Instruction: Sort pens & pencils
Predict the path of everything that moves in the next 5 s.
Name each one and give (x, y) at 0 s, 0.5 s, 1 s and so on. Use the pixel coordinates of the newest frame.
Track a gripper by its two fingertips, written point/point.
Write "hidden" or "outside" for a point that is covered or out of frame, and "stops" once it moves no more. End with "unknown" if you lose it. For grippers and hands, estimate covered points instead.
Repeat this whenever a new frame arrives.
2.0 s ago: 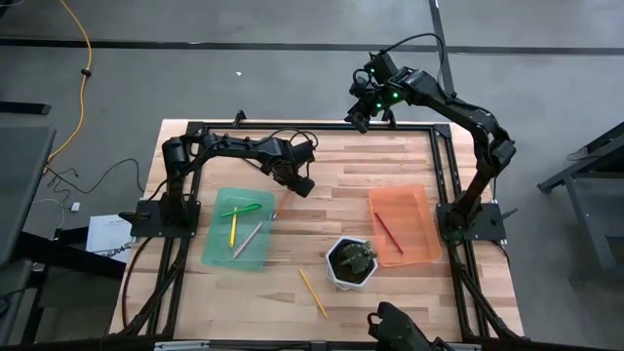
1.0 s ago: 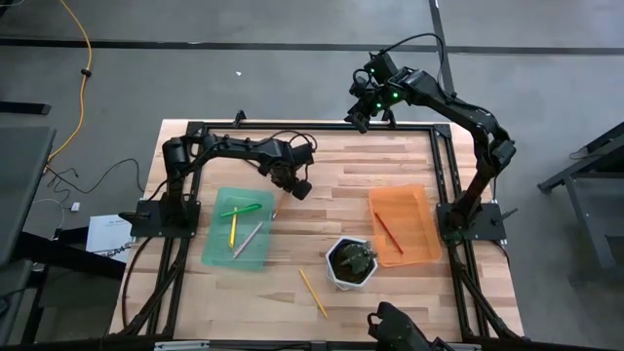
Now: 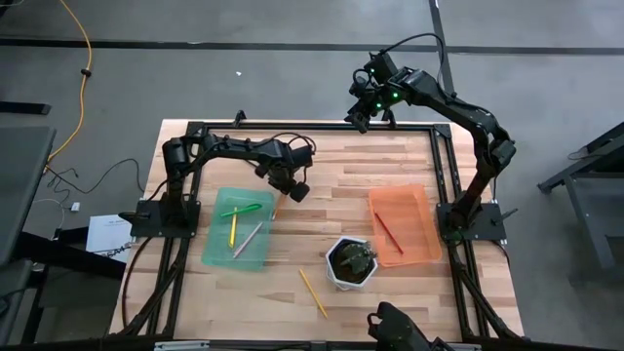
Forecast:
orange pencil: (283, 199) (283, 199) (282, 199) (282, 199) (282, 200) (284, 196) (296, 177) (308, 158) (320, 138) (333, 116) (346, 93)
robot's left gripper: (284, 190)/(286, 192) (285, 190)/(288, 192) (281, 190)/(286, 193) (282, 192)/(286, 195) (283, 195)/(285, 197) (284, 193)/(286, 195) (295, 185)/(295, 185) (315, 157)/(315, 157) (321, 135)/(321, 136) (340, 94)/(340, 94) (348, 84)/(349, 84)
robot's right gripper: (345, 121)/(348, 114) (345, 121)/(348, 114) (345, 121)/(348, 114) (345, 121)/(348, 114) (344, 120)/(347, 113) (344, 120)/(347, 113) (344, 120)/(347, 114) (342, 121)/(345, 115) (350, 92)/(351, 87) (365, 83)/(365, 77) (370, 88)/(366, 80)

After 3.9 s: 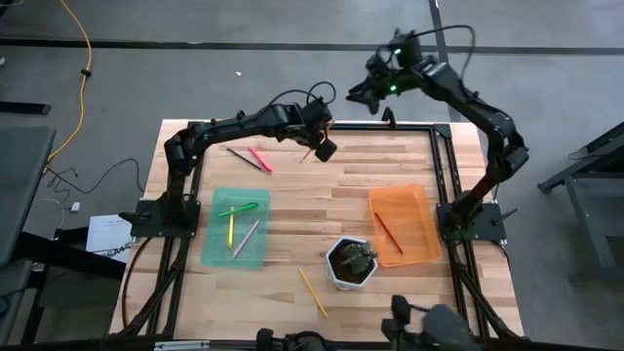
orange pencil: (317, 142) (330, 120) (343, 98) (354, 80) (355, 83) (356, 86) (357, 88) (358, 87) (357, 88) (366, 113) (378, 134)
robot's left gripper: (319, 140)/(319, 140) (338, 103)/(338, 103) (347, 83)/(347, 83) (352, 82)/(352, 82) (355, 85)/(356, 86) (356, 86)/(356, 87) (357, 87)/(357, 88) (357, 90)/(357, 90) (352, 93)/(353, 101) (325, 106)/(326, 114) (315, 103)/(316, 111)
robot's right gripper: (346, 99)/(348, 93) (363, 83)/(364, 78) (368, 86)/(365, 78) (367, 85)/(364, 76) (366, 80)/(364, 71) (363, 84)/(360, 74) (362, 82)/(360, 73) (361, 78)/(361, 77) (361, 77)/(361, 77) (364, 104)/(364, 104) (371, 122)/(371, 122)

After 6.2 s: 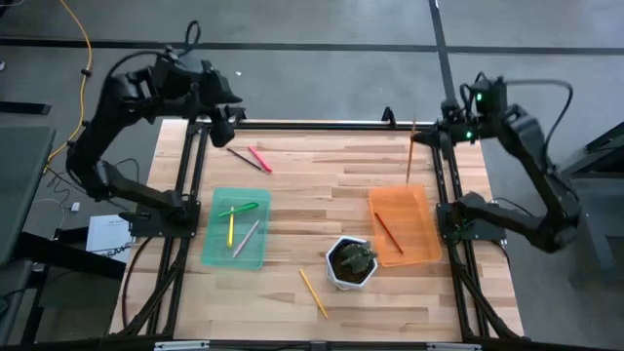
orange pencil: (410, 151) (410, 187) (415, 206) (411, 220) (403, 225) (392, 225) (383, 227) stops
robot's left gripper: (242, 103)/(245, 110) (257, 145)/(259, 150) (266, 158)/(268, 162) (266, 157)/(268, 161) (266, 157)/(268, 161) (265, 158)/(267, 162) (262, 157)/(264, 162) (250, 155)/(253, 160) (242, 149)/(244, 153) (242, 153)/(243, 158) (246, 163)/(246, 168)
robot's right gripper: (410, 139)/(410, 139) (411, 173)/(411, 173) (412, 194)/(412, 194) (405, 206)/(405, 206) (401, 211)/(401, 211) (391, 211)/(394, 210) (376, 199)/(379, 198) (369, 174)/(371, 172) (370, 162)/(372, 160) stops

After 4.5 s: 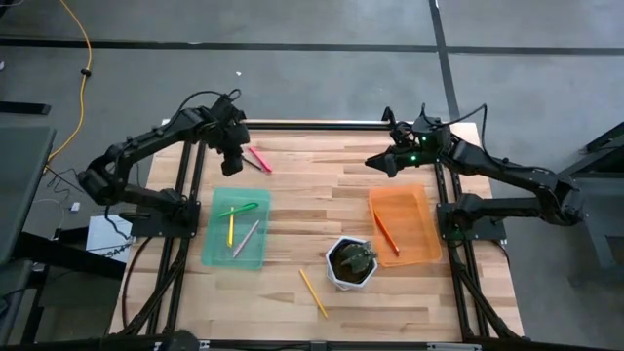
robot's left gripper: (242, 153)/(243, 158) (246, 163)/(246, 168) (249, 156)/(248, 161) (253, 159)/(251, 163) (253, 165)/(251, 169) stops

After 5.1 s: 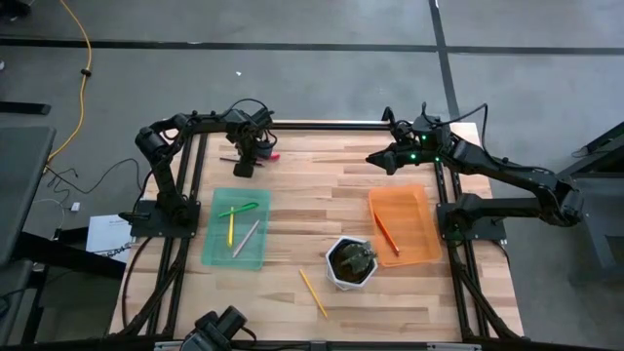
black pencil: (243, 162) (251, 161) (273, 151) (303, 136) (329, 122) (337, 121) (346, 128) stops
robot's left gripper: (254, 165)/(254, 165) (259, 164)/(259, 164) (280, 151)/(280, 152) (316, 121)/(316, 122) (336, 117)/(336, 119) (342, 109)/(342, 110) (349, 118)/(349, 119) (352, 117)/(352, 118) stops
robot's right gripper: (365, 159)/(368, 157) (365, 159)/(368, 157) (365, 158)/(367, 155) (361, 151)/(363, 147) (361, 146)/(361, 141) (364, 137)/(363, 132) (367, 136)/(364, 131) (357, 146)/(354, 141) (347, 145)/(345, 140) stops

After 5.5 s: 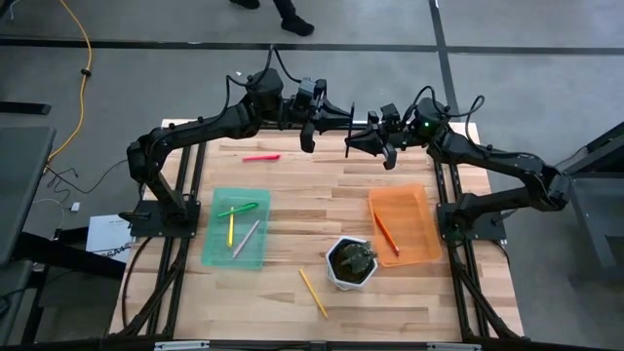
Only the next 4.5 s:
black pencil: (350, 130) (355, 120) (362, 114) (375, 117) (388, 120) (398, 127) (406, 138) (409, 151) (412, 164) (410, 174)
robot's left gripper: (353, 121)/(353, 122) (352, 115)/(350, 125) (336, 98)/(335, 107) (312, 88)/(312, 98) (305, 107)/(303, 116) (298, 125)/(292, 134) stops
robot's right gripper: (345, 140)/(345, 140) (345, 137)/(345, 137) (357, 121)/(357, 121) (376, 113)/(376, 113) (385, 127)/(385, 127) (394, 143)/(394, 143) (403, 151)/(403, 151) (405, 164)/(405, 164) (409, 176)/(409, 176) (409, 187)/(409, 187)

